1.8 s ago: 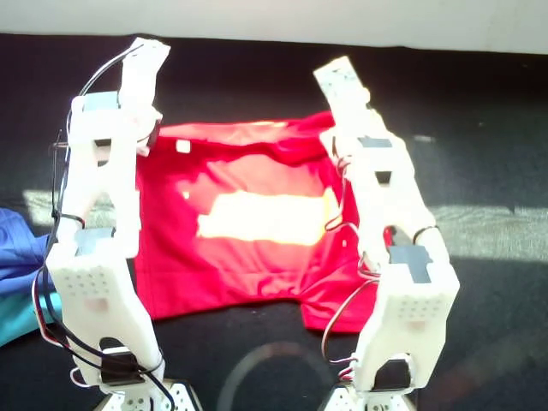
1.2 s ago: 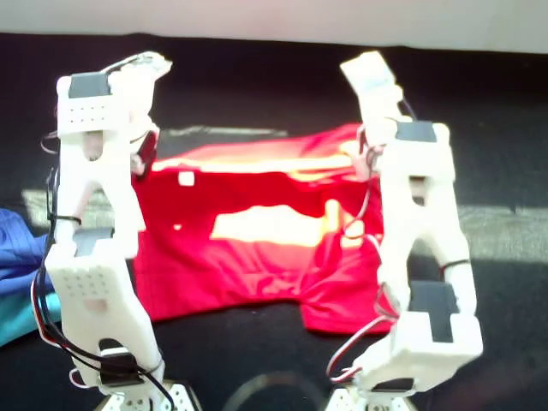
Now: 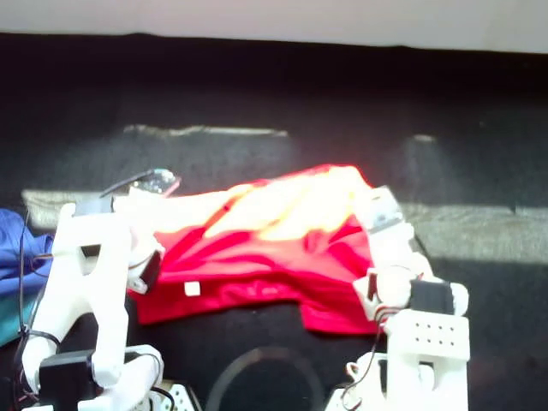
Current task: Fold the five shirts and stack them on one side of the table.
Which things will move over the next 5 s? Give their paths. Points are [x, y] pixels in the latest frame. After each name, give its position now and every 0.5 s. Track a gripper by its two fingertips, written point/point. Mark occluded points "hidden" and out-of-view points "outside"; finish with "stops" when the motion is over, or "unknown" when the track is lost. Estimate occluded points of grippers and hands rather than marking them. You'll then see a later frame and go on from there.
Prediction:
left gripper: [134, 291]/[140, 292] [128, 289]/[133, 289] [129, 303]/[137, 304] [134, 276]/[149, 276] [139, 249]/[161, 247] [154, 231]/[177, 229] [164, 208]/[177, 208] [155, 184]/[173, 180] [145, 218]/[163, 218] [140, 252]/[158, 253] [137, 270]/[156, 271]
right gripper: [374, 316]/[369, 316] [377, 331]/[372, 331] [372, 335]/[363, 333] [374, 302]/[359, 295] [375, 269]/[355, 256] [353, 226]/[335, 221] [355, 201]/[341, 198] [365, 181]/[350, 176] [358, 235]/[340, 231] [340, 279]/[323, 277] [323, 307]/[304, 303]

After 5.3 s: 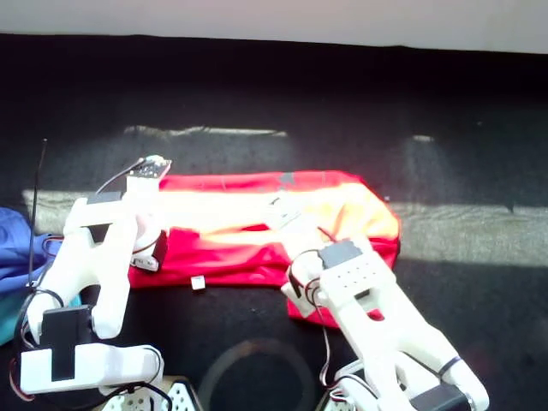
right gripper: [315, 315]/[292, 307] [319, 315]/[301, 309] [322, 316]/[309, 311] [325, 316]/[318, 313] [334, 281]/[327, 279] [342, 247]/[335, 245] [351, 216]/[344, 215] [362, 203]/[352, 199] [354, 260]/[339, 253] [347, 310]/[328, 301] [346, 335]/[325, 326]

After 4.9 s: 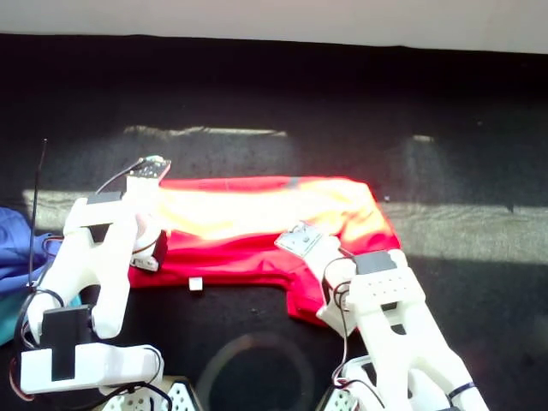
red shirt: [271, 240] [271, 240] [271, 239] [267, 233] [263, 227] [260, 223] [260, 223] [259, 223] [258, 225] stops
right gripper: [348, 333]/[327, 324] [341, 342]/[318, 334] [336, 344]/[326, 341] [333, 300]/[325, 296] [330, 256]/[323, 252] [332, 216]/[324, 212] [350, 195]/[337, 189] [302, 236]/[286, 234] [295, 249]/[280, 247] [304, 250]/[289, 248] [313, 251]/[298, 249]

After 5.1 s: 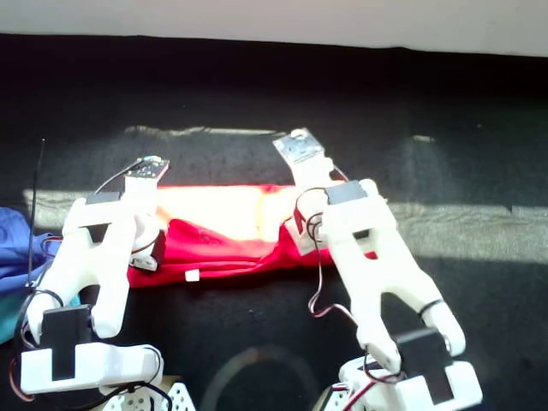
red shirt: [255, 228] [254, 227] [254, 227] [254, 227] [254, 227] [253, 227] [239, 229] [231, 228] [252, 227] [270, 230] [279, 233]
left gripper: [136, 270]/[155, 271] [136, 270]/[155, 271] [133, 268]/[153, 268] [120, 258]/[144, 253] [111, 240]/[149, 229] [123, 240]/[157, 237] [117, 232]/[128, 231] [119, 217]/[126, 216] [195, 224]/[200, 225] [262, 234]/[267, 235] [296, 233]/[308, 235]
right gripper: [314, 252]/[300, 249] [309, 235]/[296, 233] [318, 237]/[304, 235] [346, 240]/[332, 238] [353, 245]/[339, 242] [360, 246]/[346, 243] [403, 259]/[389, 254] [411, 319]/[399, 314] [408, 334]/[396, 329] [407, 337]/[394, 332] [407, 338]/[394, 333]

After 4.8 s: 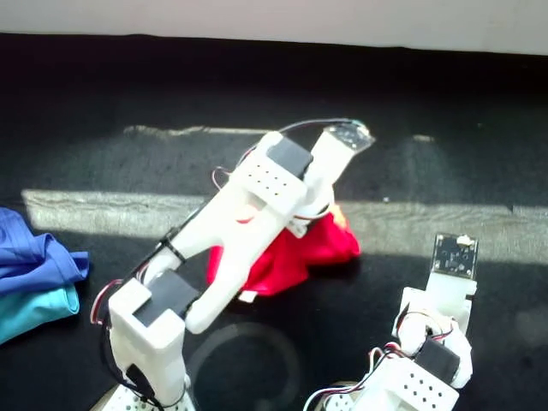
left gripper: [293, 238]/[298, 240] [300, 225]/[324, 227] [274, 196]/[295, 199] [244, 223]/[258, 225] [266, 253]/[275, 257] [285, 262]/[295, 267] [299, 263]/[309, 268] [268, 232]/[282, 235] [224, 199]/[239, 200] [213, 200]/[225, 202] [210, 199]/[222, 199]
right gripper: [407, 338]/[394, 333] [407, 338]/[394, 333] [407, 338]/[394, 333] [407, 338]/[394, 333] [407, 338]/[394, 333] [407, 338]/[394, 333] [407, 338]/[394, 333] [407, 338]/[394, 333] [407, 338]/[394, 333] [390, 316]/[377, 311] [350, 262]/[333, 256]

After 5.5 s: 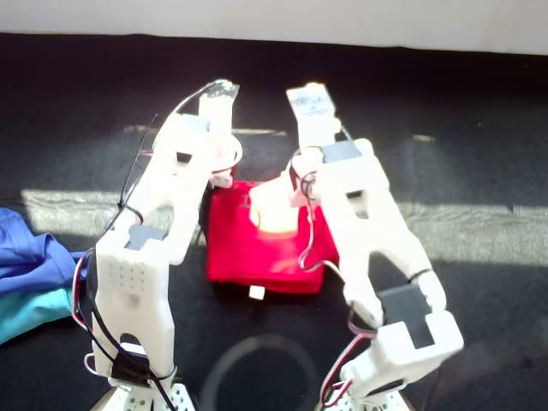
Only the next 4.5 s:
red shirt: [275, 234] [277, 235] [277, 235] [277, 235] [277, 235] [277, 235] [277, 235] [277, 235] [282, 225] [283, 222]
left gripper: [206, 198]/[218, 196] [206, 198]/[218, 196] [214, 188]/[232, 187] [198, 192]/[212, 191] [199, 193]/[213, 192] [200, 193]/[214, 192] [200, 193]/[214, 192] [200, 193]/[214, 192] [199, 194]/[214, 193] [198, 197]/[212, 196]
right gripper: [309, 207]/[290, 201] [325, 210]/[314, 206] [326, 193]/[310, 186] [334, 177]/[314, 166] [331, 187]/[311, 175] [314, 200]/[295, 184] [319, 193]/[305, 186] [318, 193]/[311, 190] [319, 173]/[313, 170] [319, 168]/[313, 165]

